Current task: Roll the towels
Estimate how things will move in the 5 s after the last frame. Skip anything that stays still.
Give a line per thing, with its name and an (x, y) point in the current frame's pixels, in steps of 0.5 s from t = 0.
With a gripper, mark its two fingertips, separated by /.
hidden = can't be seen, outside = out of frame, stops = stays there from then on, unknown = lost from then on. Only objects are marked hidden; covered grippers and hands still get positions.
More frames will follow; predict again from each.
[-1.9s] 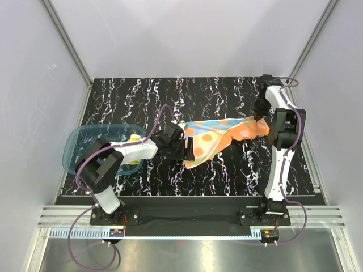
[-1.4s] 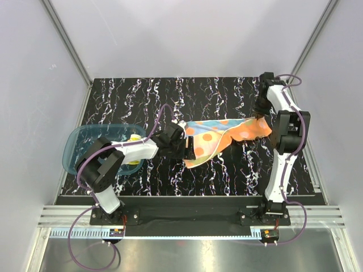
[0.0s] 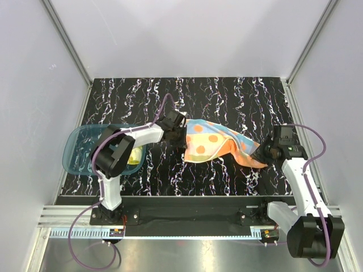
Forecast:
orange polka-dot towel: (220, 143) (203, 141) (203, 144) (205, 148) (206, 148) stops
robot's left gripper: (186, 147)/(186, 147) (160, 137)/(160, 137) (154, 140)/(160, 138) (155, 145)/(162, 144) (163, 150)/(168, 149) (164, 149)/(169, 148) (164, 149)/(168, 149) (163, 147)/(167, 147) stops
robot's right gripper: (252, 156)/(252, 156) (253, 149)/(253, 149) (239, 157)/(249, 167) (237, 142)/(249, 154) (224, 149)/(231, 154) (236, 158)/(247, 165) (235, 142)/(246, 152) (233, 158)/(233, 158) (251, 171)/(253, 173) (242, 146)/(244, 147) (245, 187)/(247, 188)

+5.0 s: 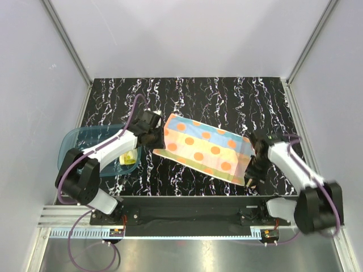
orange polka-dot towel: (208, 150) (208, 150) (208, 147) (208, 144) (202, 145) (202, 145) (202, 145) (202, 145) (202, 145) (201, 146) (199, 145)
robot's left gripper: (161, 147)/(165, 147) (161, 147)/(167, 147) (170, 145)/(175, 145) (166, 150)/(171, 150) (149, 154)/(161, 152) (143, 170)/(153, 167) (145, 165)/(152, 163) (151, 161)/(151, 161) (150, 162)/(150, 162) (149, 160)/(149, 160) (147, 161)/(147, 161)
robot's right gripper: (246, 186)/(248, 187) (229, 145)/(245, 157) (230, 142)/(244, 152) (227, 130)/(242, 138) (232, 111)/(248, 119) (229, 131)/(245, 138) (230, 131)/(246, 137) (239, 136)/(256, 144) (245, 157)/(259, 170) (244, 161)/(254, 170) (249, 165)/(250, 165)

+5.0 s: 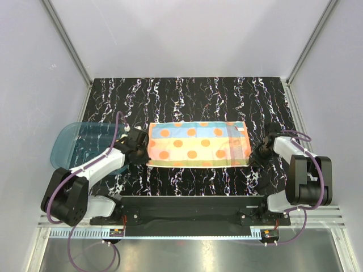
orange polka-dot towel: (199, 144) (200, 147) (200, 147) (200, 143) (200, 138) stops
robot's left gripper: (147, 161)/(147, 161) (148, 163)/(148, 163) (150, 162)/(150, 162) (149, 143)/(149, 143) (148, 135)/(148, 135) (148, 132)/(149, 132) (139, 124)/(151, 119) (153, 137)/(164, 134) (153, 145)/(163, 142) (152, 145)/(164, 142) (137, 113)/(155, 109)
robot's right gripper: (249, 165)/(249, 165) (251, 160)/(251, 160) (251, 160)/(251, 160) (252, 139)/(252, 139) (250, 127)/(250, 127) (244, 122)/(248, 125) (243, 110)/(254, 121) (240, 134)/(242, 136) (249, 140)/(253, 144) (259, 126)/(274, 138) (255, 128)/(269, 140)

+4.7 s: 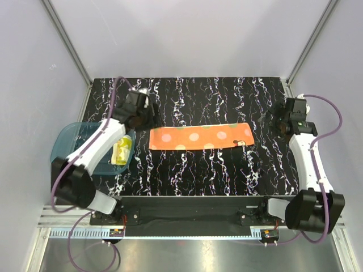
orange polka-dot towel: (201, 137) (201, 137) (201, 137) (201, 137) (201, 137) (201, 137) (204, 138) (209, 139) (211, 139) (206, 138) (201, 138)
robot's left gripper: (149, 128)/(163, 125) (133, 119)/(150, 114) (128, 118)/(147, 117) (126, 123)/(146, 123) stops
robot's right gripper: (260, 121)/(275, 133) (254, 127)/(268, 138) (249, 137)/(261, 150) (250, 141)/(258, 150) (251, 135)/(256, 143) (250, 138)/(255, 145) (252, 143)/(253, 145) (269, 142)/(269, 142) (250, 125)/(250, 125) (222, 118)/(222, 118) (205, 121)/(205, 121)

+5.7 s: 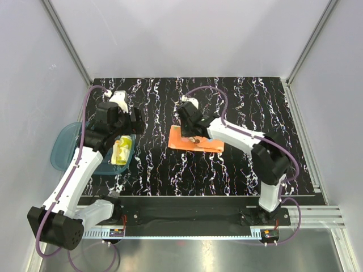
robot's left gripper: (124, 124)/(144, 124) (124, 125)/(144, 125) (146, 124)/(165, 125) (171, 126)/(183, 128) (177, 131)/(185, 132) (180, 134)/(182, 134) (179, 131)/(179, 131) (175, 132)/(176, 132) (166, 131)/(176, 132) (176, 137)/(183, 138) (175, 142)/(181, 142)
robot's right gripper: (185, 133)/(185, 133) (168, 146)/(181, 144) (198, 121)/(212, 123) (217, 147)/(228, 148) (218, 148)/(226, 150) (218, 148)/(226, 149) (218, 148)/(225, 149) (217, 147)/(224, 148) (211, 141)/(224, 142) (209, 127)/(209, 127) (212, 138)/(212, 138)

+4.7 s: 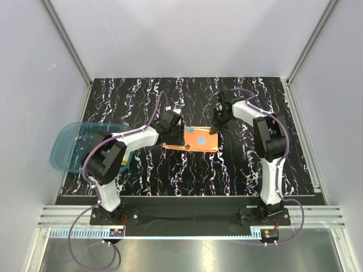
orange polka-dot towel: (191, 139) (192, 143) (189, 144) (187, 143) (186, 143) (187, 144) (188, 144) (188, 145) stops
robot's left gripper: (177, 143)/(184, 143) (173, 138)/(178, 139) (170, 133)/(177, 135) (193, 151)/(199, 153) (195, 168)/(200, 169) (194, 169)/(199, 170) (202, 165)/(206, 166) (197, 168)/(202, 170) (182, 168)/(192, 171) (180, 160)/(189, 166) (181, 168)/(187, 175)
robot's right gripper: (211, 134)/(211, 134) (212, 148)/(212, 148) (213, 144)/(214, 145) (212, 150)/(212, 150) (212, 150)/(212, 150) (214, 153)/(214, 153) (214, 154)/(214, 154) (215, 156)/(215, 156) (216, 151)/(221, 152) (217, 141)/(228, 143) (219, 145)/(230, 147)

